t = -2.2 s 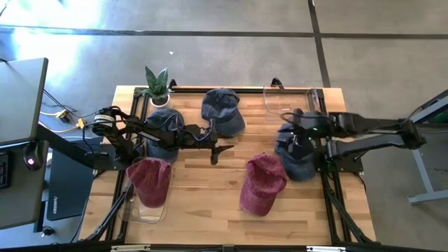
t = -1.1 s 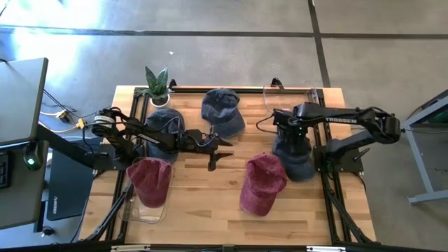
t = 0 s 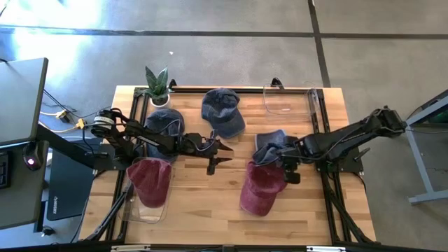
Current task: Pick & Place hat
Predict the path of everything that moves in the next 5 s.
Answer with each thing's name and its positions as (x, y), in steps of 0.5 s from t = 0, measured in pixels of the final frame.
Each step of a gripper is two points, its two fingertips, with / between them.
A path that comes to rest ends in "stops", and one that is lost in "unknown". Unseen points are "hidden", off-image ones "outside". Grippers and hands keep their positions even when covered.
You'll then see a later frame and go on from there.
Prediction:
blue denim cap: (271, 148) (270, 151) (272, 150) (268, 138) (278, 100) (305, 88) (306, 95) stops
robot's right gripper: (282, 164)/(282, 162) (284, 168)/(282, 158) (280, 166)/(280, 164) (275, 139)/(275, 138) (296, 86)/(297, 85) (301, 87)/(303, 87) (304, 89)/(305, 89) (305, 89)/(306, 89) (303, 83)/(312, 81) (292, 103)/(295, 99) (280, 143)/(280, 141)

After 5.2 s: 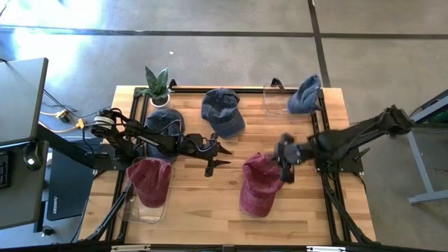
maroon cap: (262, 185) (262, 185) (260, 184) (259, 183) (259, 182) (259, 181) (261, 179) (255, 173) (253, 146) (253, 150) (252, 141)
robot's left gripper: (232, 155)/(231, 163) (232, 155)/(231, 163) (232, 155)/(231, 163) (232, 155)/(231, 163) (232, 157)/(230, 165) (232, 157)/(231, 165) (232, 157)/(231, 165) (232, 157)/(230, 165) (228, 160)/(227, 169) (224, 174)/(223, 183) (224, 166)/(224, 175)
robot's right gripper: (270, 164)/(270, 161) (267, 178)/(265, 168) (267, 176)/(265, 165) (264, 170)/(264, 168) (264, 162)/(264, 160) (266, 174)/(265, 162) (269, 170)/(268, 166) (260, 158)/(260, 158) (256, 147)/(256, 147) (248, 186)/(248, 186) (246, 141)/(246, 141)

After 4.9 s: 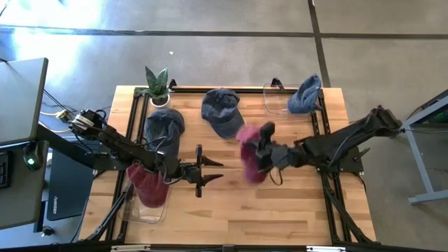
maroon cap: (253, 153) (246, 149) (241, 168) (241, 168) (243, 171) (247, 178) (251, 183) (253, 176) (255, 169) (258, 168) (260, 168)
robot's left gripper: (224, 166)/(224, 176) (224, 176)/(222, 185) (225, 174)/(223, 183) (225, 162)/(225, 170) (225, 159)/(225, 167) (232, 153)/(233, 161) (242, 166)/(241, 173) (243, 176)/(241, 184) (241, 175)/(240, 183) (242, 184)/(239, 192) (255, 194)/(250, 200)
robot's right gripper: (247, 142)/(247, 142) (250, 184)/(250, 184) (253, 190)/(251, 182) (246, 172)/(246, 164) (247, 171)/(247, 169) (255, 191)/(255, 190) (261, 196)/(261, 196) (271, 170)/(271, 170) (267, 165)/(271, 159) (272, 188)/(271, 180) (274, 196)/(274, 186)

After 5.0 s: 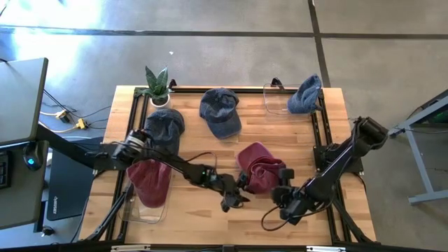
maroon cap: (260, 168) (258, 169) (255, 172) (256, 168) (248, 171) (241, 174) (239, 174) (239, 180) (239, 183) (235, 183) (210, 179)
robot's left gripper: (255, 194)/(250, 200) (243, 183)/(238, 189) (240, 186)/(235, 192) (236, 176)/(232, 182) (226, 166)/(226, 168) (233, 181)/(231, 184) (246, 162)/(242, 175) (249, 172)/(242, 183) (248, 179)/(244, 185) (240, 185)/(239, 186) (211, 168)/(211, 169)
robot's right gripper: (274, 196)/(274, 186) (258, 199)/(256, 191) (267, 199)/(264, 191) (266, 186)/(266, 186) (260, 186)/(260, 186) (252, 179)/(252, 179) (246, 177)/(246, 177) (250, 185)/(250, 184) (250, 185)/(250, 184) (251, 185)/(250, 183) (253, 183)/(251, 175)

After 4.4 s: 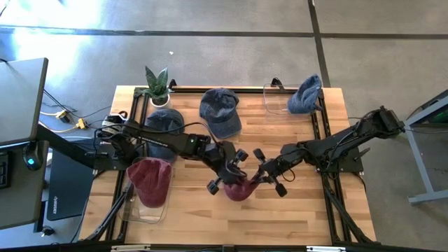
maroon cap: (239, 184) (215, 180) (191, 175) (161, 188) (150, 183) stops
robot's left gripper: (243, 185)/(243, 185) (218, 176)/(218, 176) (188, 178)/(188, 178) (164, 178)/(164, 178) (148, 183)/(148, 183) (149, 173)/(149, 175) (147, 156)/(149, 163) (150, 173)/(151, 178) (157, 178)/(157, 179) (166, 183)/(166, 183) (206, 168)/(206, 168)
robot's right gripper: (250, 185)/(250, 184) (253, 181)/(250, 173) (254, 184)/(251, 176) (253, 184)/(250, 175) (253, 183)/(250, 175) (253, 184)/(250, 175) (253, 183)/(250, 175) (253, 183)/(250, 175) (253, 183)/(250, 175) (250, 177)/(249, 168) (235, 154)/(235, 145)

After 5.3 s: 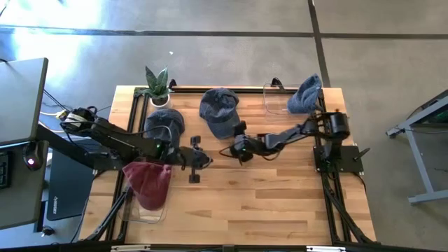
dark blue denim cap: (221, 113) (218, 111) (230, 164) (237, 186) (236, 169) (234, 166) (235, 171) (242, 178) (250, 180) (251, 183) (252, 186)
robot's left gripper: (213, 162)/(213, 162) (213, 159)/(213, 159) (205, 160)/(205, 160) (204, 163)/(204, 163) (208, 169)/(208, 169) (208, 172)/(208, 172) (208, 173)/(208, 173) (210, 177)/(210, 177) (224, 191)/(224, 191) (228, 192)/(226, 197) (238, 197)/(232, 205)
robot's right gripper: (232, 141)/(230, 134) (229, 128)/(229, 126) (244, 148)/(244, 148) (250, 160)/(250, 159) (251, 138)/(253, 132) (252, 188)/(248, 180) (243, 198)/(239, 191) (239, 189)/(239, 188) (261, 178)/(261, 176) (271, 178)/(270, 173) (277, 203)/(274, 197)

